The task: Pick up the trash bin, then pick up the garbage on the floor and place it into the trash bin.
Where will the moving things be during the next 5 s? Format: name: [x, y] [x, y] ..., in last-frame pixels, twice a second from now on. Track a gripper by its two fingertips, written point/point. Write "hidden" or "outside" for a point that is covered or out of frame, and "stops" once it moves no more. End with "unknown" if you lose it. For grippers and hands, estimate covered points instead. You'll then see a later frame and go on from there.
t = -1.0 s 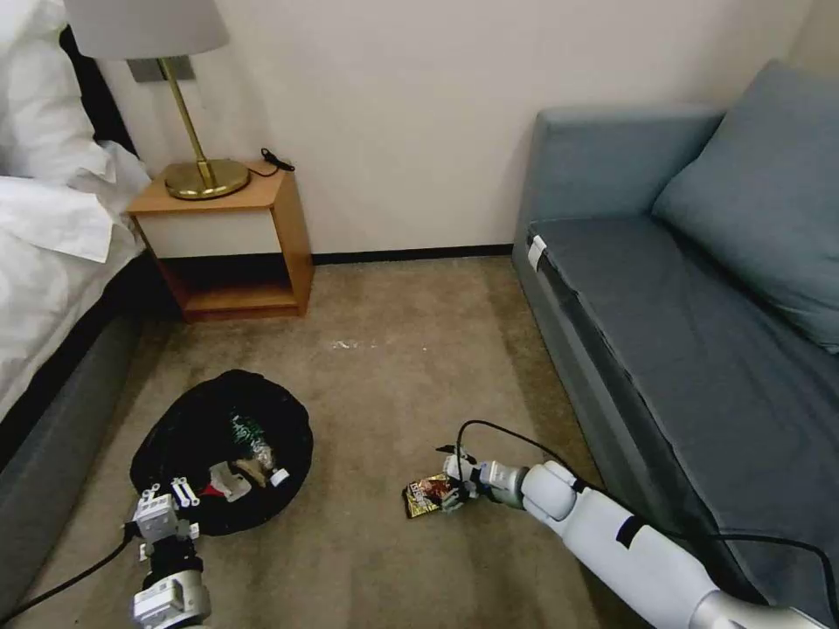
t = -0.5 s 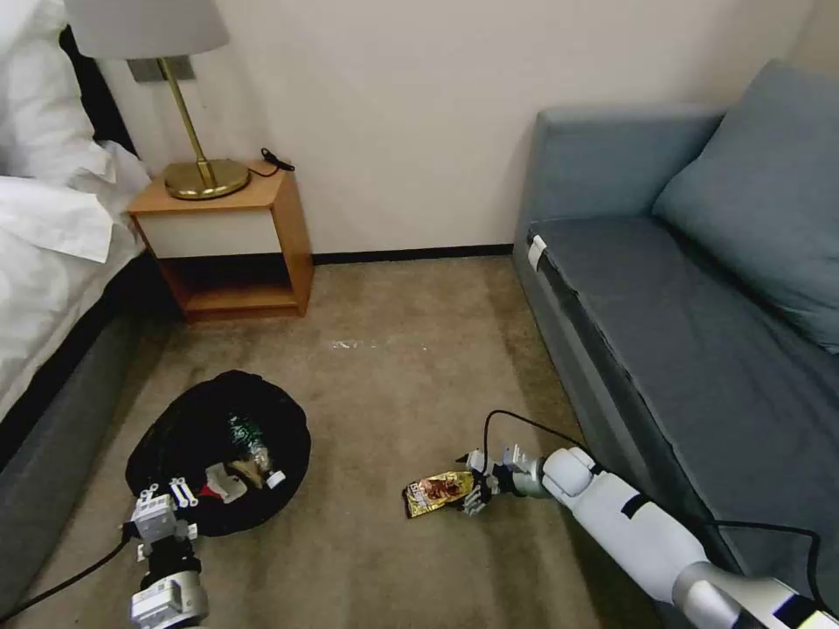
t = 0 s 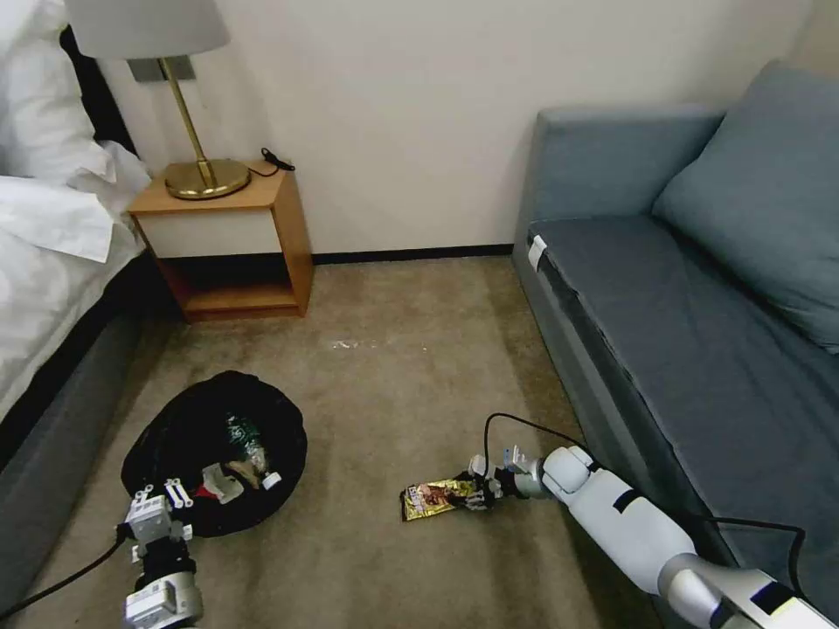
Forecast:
trash bin with black liner: [215, 455] [214, 455] [214, 456] [222, 458] [230, 459] [235, 459] [239, 456] [242, 457] [234, 453] [200, 430] [216, 426]
gold snack wrapper: [439, 498] [439, 500] [426, 495] [358, 460] [290, 426] [250, 418] [269, 442] [258, 452] [253, 474] [228, 452] hidden
robot's left gripper: [157, 453]/[161, 451] [155, 454]/[160, 452] [154, 455]/[159, 454] [162, 456]/[166, 455] [174, 458]/[179, 456] [180, 458]/[185, 456] [184, 454]/[189, 452] [192, 456]/[196, 454] [185, 454]/[190, 453] [122, 449]/[126, 446] [156, 456]/[158, 452]
robot's right gripper: [457, 479]/[452, 500] [458, 495]/[458, 496] [453, 488]/[453, 489] [421, 436]/[421, 436] [339, 394]/[339, 394] [280, 414]/[280, 414] [305, 437]/[304, 438] [266, 435]/[266, 435] [273, 417]/[256, 442] [357, 357]/[322, 388] [370, 357]/[336, 386]

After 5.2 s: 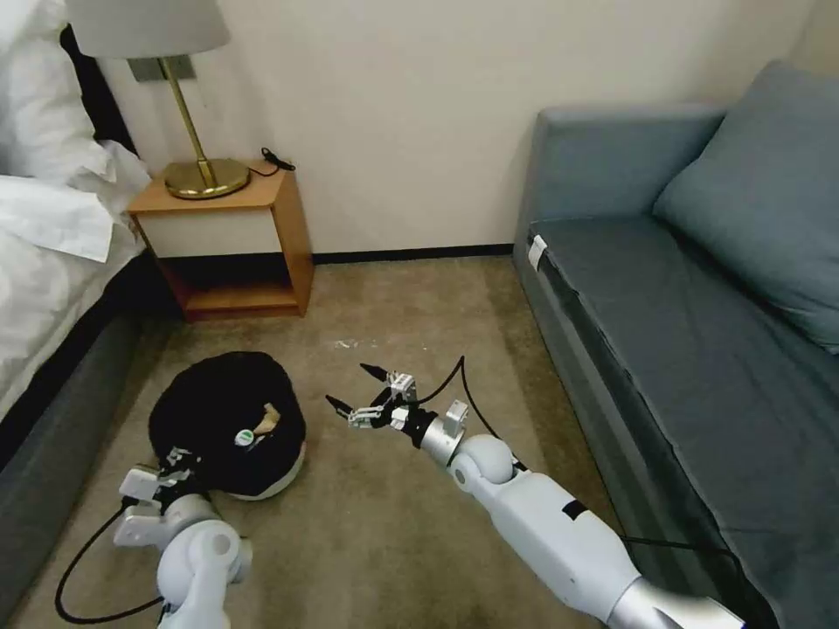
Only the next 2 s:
robot's left gripper: [167, 451]/[171, 443] [127, 466]/[159, 435] [110, 463]/[185, 428] [150, 447]/[220, 418] [155, 444]/[223, 416]
robot's right gripper: [363, 367]/[330, 398] [381, 360]/[345, 387] [445, 360]/[402, 373] [481, 379]/[433, 392] [486, 381]/[438, 392]

